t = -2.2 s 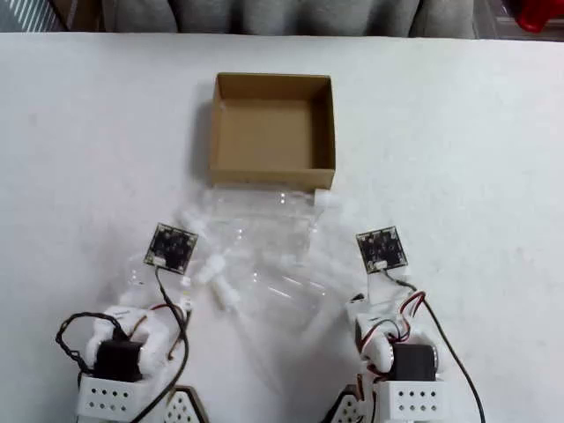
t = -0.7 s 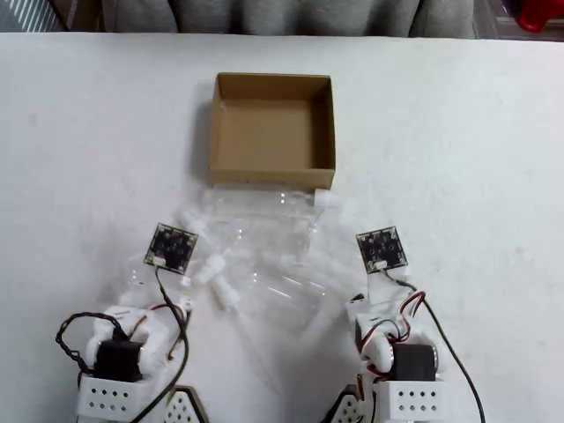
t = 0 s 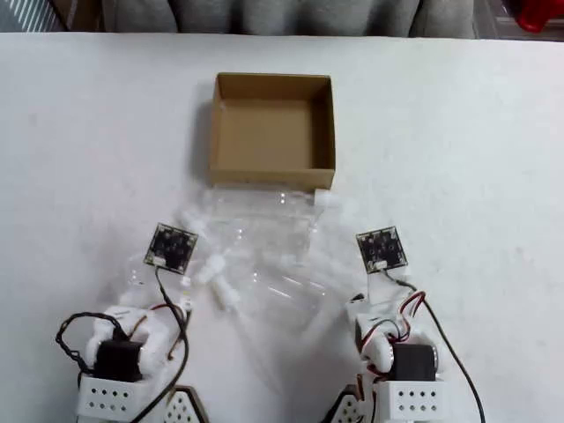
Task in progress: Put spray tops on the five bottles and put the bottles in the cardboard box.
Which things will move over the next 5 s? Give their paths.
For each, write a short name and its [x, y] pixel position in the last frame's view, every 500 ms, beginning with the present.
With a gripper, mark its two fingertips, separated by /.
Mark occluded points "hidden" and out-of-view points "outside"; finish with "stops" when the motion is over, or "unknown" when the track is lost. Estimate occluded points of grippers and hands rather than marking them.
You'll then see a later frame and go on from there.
clear plastic bottle: [354, 257] [354, 257] [354, 257] [354, 257] [354, 257] [354, 257] [354, 257] [360, 255] [371, 253] [384, 253] [388, 259]
left gripper: [160, 269]/[176, 274] [160, 269]/[176, 274] [167, 247]/[185, 254] [166, 249]/[183, 256] [163, 251]/[179, 258] stops
right gripper: [362, 289]/[379, 284] [362, 289]/[379, 284] [364, 272]/[385, 266] [368, 256]/[401, 248] [358, 242]/[400, 227] [326, 225]/[363, 205] [327, 241]/[358, 222] [357, 240]/[386, 223] [396, 258]/[423, 241] [426, 284]/[451, 267] [419, 282]/[446, 268]

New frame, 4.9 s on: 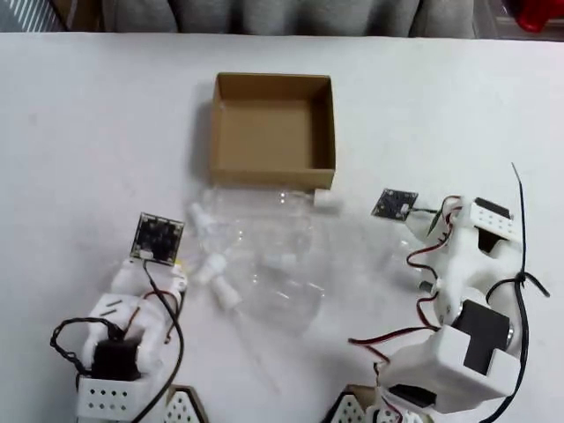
clear plastic bottle: [169, 260] [169, 260] [169, 260] [169, 260] [169, 260] [169, 260] [169, 260] [163, 256] [152, 249] [141, 242] [128, 233]
clear plastic bottle: [388, 256] [389, 271] [389, 286] stops
left gripper: [162, 252]/[178, 259] [160, 252]/[176, 259] [157, 252]/[173, 259] [140, 247]/[160, 251] [107, 238]/[137, 238] [104, 240]/[141, 242] [125, 253]/[160, 259] [121, 259]/[152, 261] [105, 256]/[134, 251] [95, 251]/[122, 238] [103, 239]/[136, 221]
right gripper: [424, 286]/[451, 272] [397, 266]/[428, 251] [370, 246]/[404, 229] [344, 232]/[377, 214] [357, 229]/[390, 215] [356, 234]/[388, 219] stops

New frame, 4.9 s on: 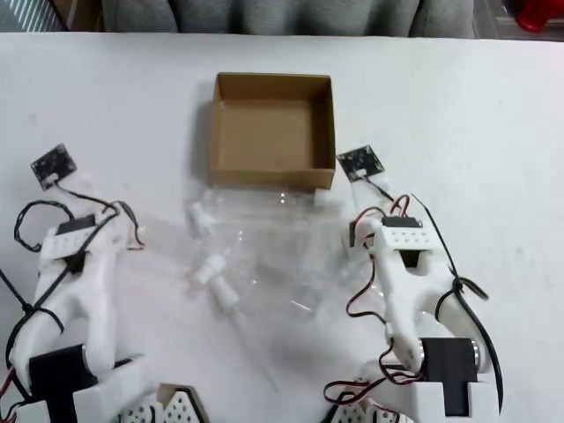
clear plastic bottle: [129, 233] [126, 234] [129, 239] [129, 240] [130, 241] [128, 238] [128, 234] [125, 223] [115, 224] [96, 221] [91, 217]
left gripper: [99, 241]/[130, 223] [119, 231]/[159, 212] [134, 226]/[177, 203] [121, 240]/[166, 218] [116, 253]/[158, 226] [117, 254]/[159, 228] [113, 244]/[158, 228] [105, 227]/[152, 221] [95, 227]/[140, 219] [78, 229]/[121, 214] [73, 227]/[116, 212]
right gripper: [355, 234]/[387, 220] [352, 235]/[384, 221] [352, 235]/[383, 221] [352, 235]/[383, 221] [352, 235]/[383, 221] [351, 235]/[382, 221] [351, 235]/[382, 221] [345, 230]/[377, 215] [316, 204]/[350, 184] [235, 196]/[265, 173] [192, 199]/[217, 179]

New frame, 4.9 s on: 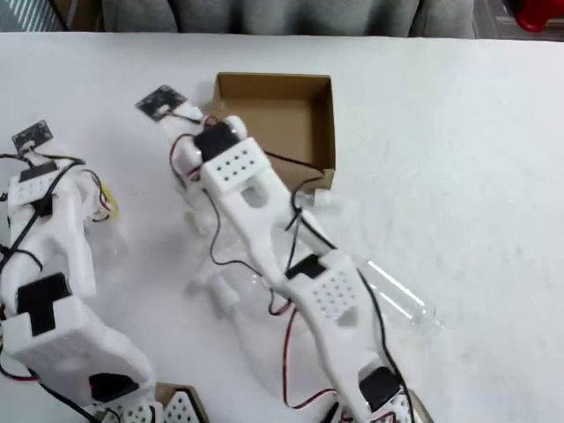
clear plastic bottle: [259, 204] [263, 204] [277, 206] [284, 205] [291, 203] [296, 202] stops
clear plastic bottle: [263, 238] [263, 238] [271, 246] [286, 251] [300, 255] [311, 259] stops
clear plastic bottle: [279, 289] [279, 289] [278, 300] [275, 305] [272, 310] [270, 314] stops
right gripper: [192, 196]/[219, 174] [189, 214]/[211, 198] [207, 208]/[222, 197] [285, 183]/[301, 175] [363, 159]/[381, 153] [442, 159]/[460, 156] [462, 216]/[479, 217] [461, 221]/[477, 222] [467, 239]/[482, 243] [456, 248]/[472, 251] [450, 245]/[466, 249]

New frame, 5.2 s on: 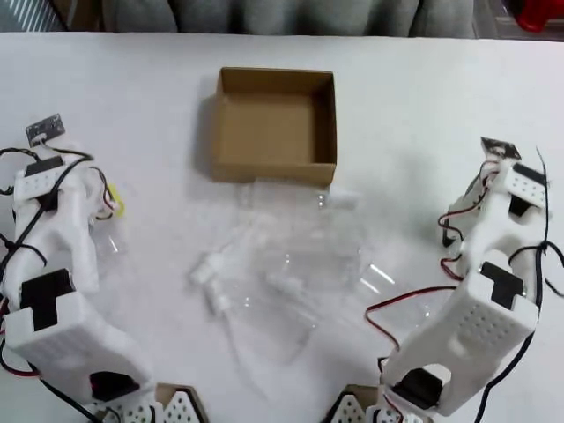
clear plastic bottle: [95, 214] [95, 214] [82, 203] [126, 199] [169, 195] [193, 197] [212, 225] stops
white spray top: hidden hidden hidden hidden hidden [266, 55] [270, 42] [251, 56] [237, 75] [230, 90] [227, 95]
left gripper: [78, 224]/[122, 210] [78, 224]/[122, 210] [60, 198]/[106, 182] [110, 185]/[153, 176] [161, 173]/[201, 170] [191, 167]/[230, 167] [214, 188]/[252, 199] [217, 189]/[259, 201] [213, 186]/[254, 197] stops
right gripper: [449, 242]/[465, 246] [446, 211]/[463, 216] [425, 139]/[446, 138] [358, 108]/[383, 103] [291, 77]/[321, 67] [245, 44]/[279, 31] [251, 27]/[291, 23] [231, 42]/[271, 35] [214, 62]/[253, 50] [205, 79]/[246, 63] [201, 86]/[242, 68]

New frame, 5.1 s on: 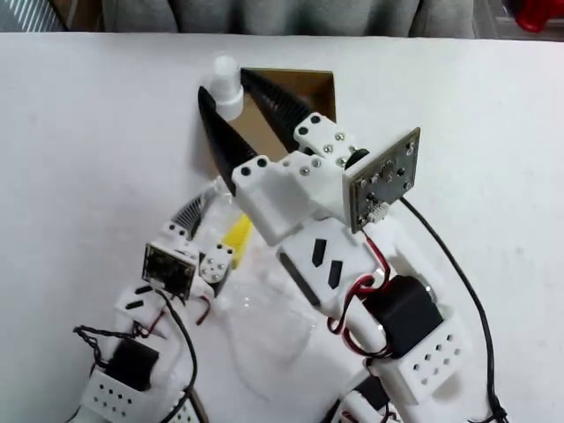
clear plastic bottle: [213, 228] [213, 228] [213, 228] [213, 228] [213, 228] [213, 228] [214, 229] [216, 229] [211, 223] [206, 204] [202, 189]
white spray top: [227, 96] [227, 91] [226, 113] [215, 139] [214, 139] [230, 169] [230, 170] [228, 170] [219, 161] [205, 140] [195, 123]
left gripper: [213, 188]/[253, 200] [213, 188]/[253, 200] [213, 188]/[253, 200] [213, 188]/[253, 200] [213, 188]/[253, 200] [213, 188]/[253, 200] [214, 188]/[254, 200] [218, 190]/[259, 200] [208, 184]/[251, 192] [201, 170]/[240, 172] [196, 160]/[232, 156]
right gripper: [201, 86]/[241, 69] [202, 80]/[238, 65] [204, 108]/[236, 93] [196, 142]/[226, 126] [196, 141]/[226, 125] [203, 137]/[256, 110] [210, 126]/[263, 101] [254, 88]/[297, 73] [260, 84]/[303, 70] [257, 80]/[300, 66] [254, 78]/[297, 63]

